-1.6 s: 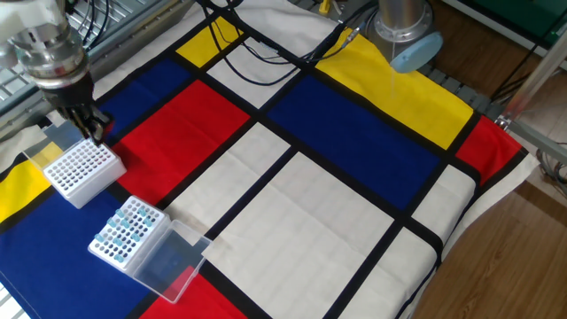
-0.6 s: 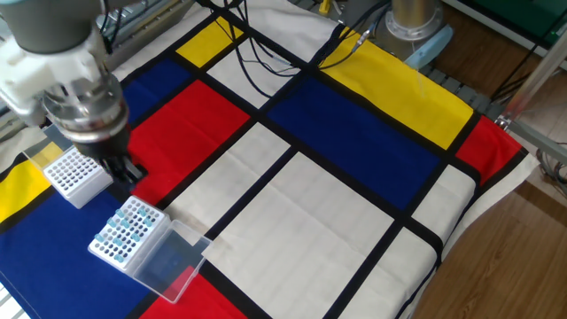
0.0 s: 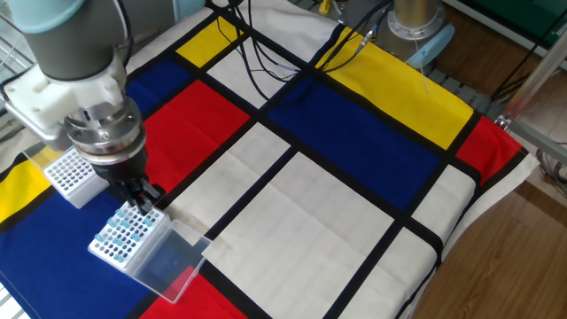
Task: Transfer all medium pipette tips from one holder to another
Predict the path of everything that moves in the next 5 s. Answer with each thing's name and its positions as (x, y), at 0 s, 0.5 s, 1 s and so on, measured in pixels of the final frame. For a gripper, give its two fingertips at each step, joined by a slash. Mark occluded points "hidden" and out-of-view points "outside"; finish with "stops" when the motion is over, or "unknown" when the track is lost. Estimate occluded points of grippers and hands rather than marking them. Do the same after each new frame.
gripper: (148, 210)/(136, 201) (148, 212)/(137, 203) (148, 211)/(137, 203) (146, 212)/(135, 204) (146, 213)/(135, 205) (148, 215)/(137, 207) (147, 215)/(138, 207) (147, 213)/(138, 207) (144, 210)/(143, 209) (145, 210)/(144, 210) (141, 208)/(140, 207)

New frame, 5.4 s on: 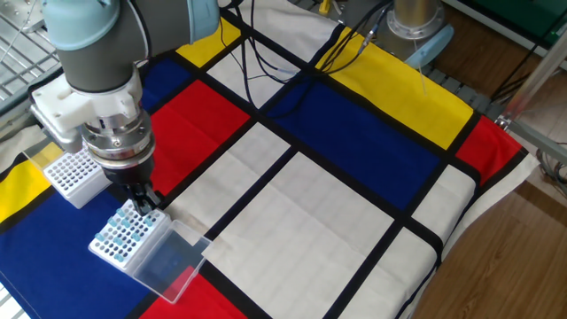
blue pipette tip: (144, 214) (144, 214) (129, 194) (121, 183) (104, 158) (96, 143) (98, 136) (100, 136) stops
gripper: (144, 210)/(144, 210) (140, 207)/(139, 206) (133, 199)/(133, 198) (130, 193)/(129, 192) (125, 183)/(125, 182) (113, 167)/(113, 167) (98, 146)/(97, 146) (94, 132)/(94, 132) (96, 126)/(95, 126) (98, 128)/(97, 127) (100, 131)/(100, 130)

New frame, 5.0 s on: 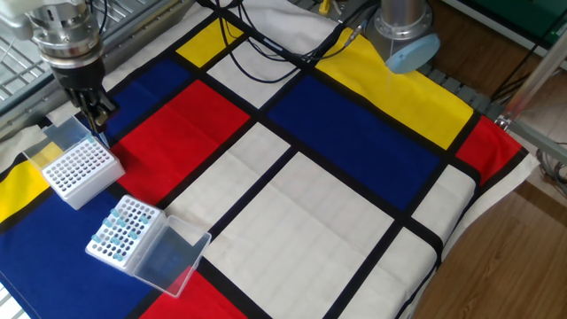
blue pipette tip: (103, 139) (102, 139) (100, 141) (97, 143) (97, 144) (97, 147) (99, 149) (101, 150) (103, 152) hidden hidden
gripper: (101, 130)/(100, 129) (100, 129)/(100, 129) (98, 131)/(98, 131) (96, 133)/(95, 133) (94, 135)/(94, 135) (95, 138)/(94, 138) (100, 143)/(98, 141) (109, 145)/(98, 139) (109, 148)/(99, 143) (114, 165)/(104, 159) (127, 193)/(117, 186)

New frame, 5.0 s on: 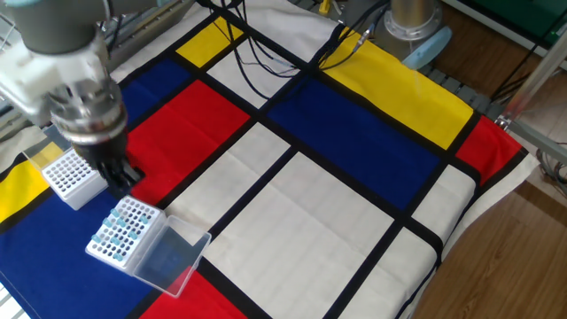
gripper: (128, 195)/(118, 188) (141, 217)/(131, 209) (147, 229)/(134, 219) (146, 228)/(135, 219) (147, 226)/(136, 217) (149, 223)/(138, 215) (150, 221)/(140, 213) (151, 219)/(143, 212) (150, 217)/(146, 214) (147, 216)/(147, 215) (145, 214)/(144, 214)

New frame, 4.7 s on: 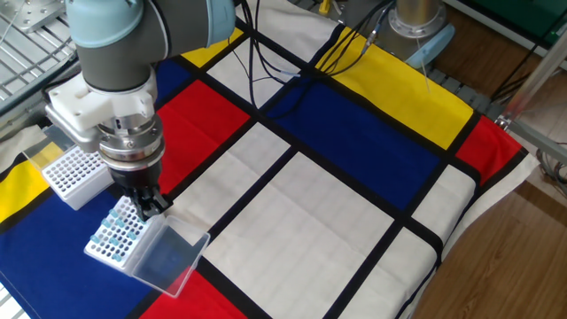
blue pipette tip: (144, 220) (141, 218) (136, 213) (127, 203) (114, 193) (92, 173) (74, 154) (72, 146) (75, 139) (78, 134) (80, 132)
gripper: (147, 216)/(146, 215) (145, 214)/(144, 213) (139, 205)/(138, 205) (130, 195)/(129, 194) (119, 185)/(119, 185) (96, 166)/(96, 165) (76, 144)/(75, 144) (71, 135)/(70, 135) (74, 129)/(74, 129) (79, 124)/(78, 124) (81, 122)/(81, 122)

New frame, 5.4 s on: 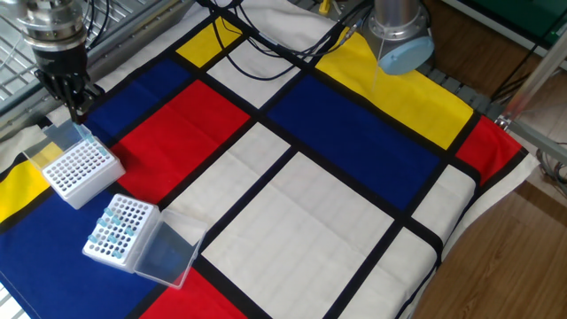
blue pipette tip: (81, 131) (81, 132) (82, 134) (85, 136) (90, 136) (92, 135) (91, 133) (91, 135) (92, 136) (95, 140) (96, 142)
gripper: (82, 122)/(81, 122) (81, 123)/(81, 123) (82, 126)/(82, 125) (86, 128)/(85, 127) (94, 129)/(90, 127) (92, 126)/(92, 126) (90, 124)/(90, 124) (92, 128)/(89, 126) (96, 128)/(88, 126) stops

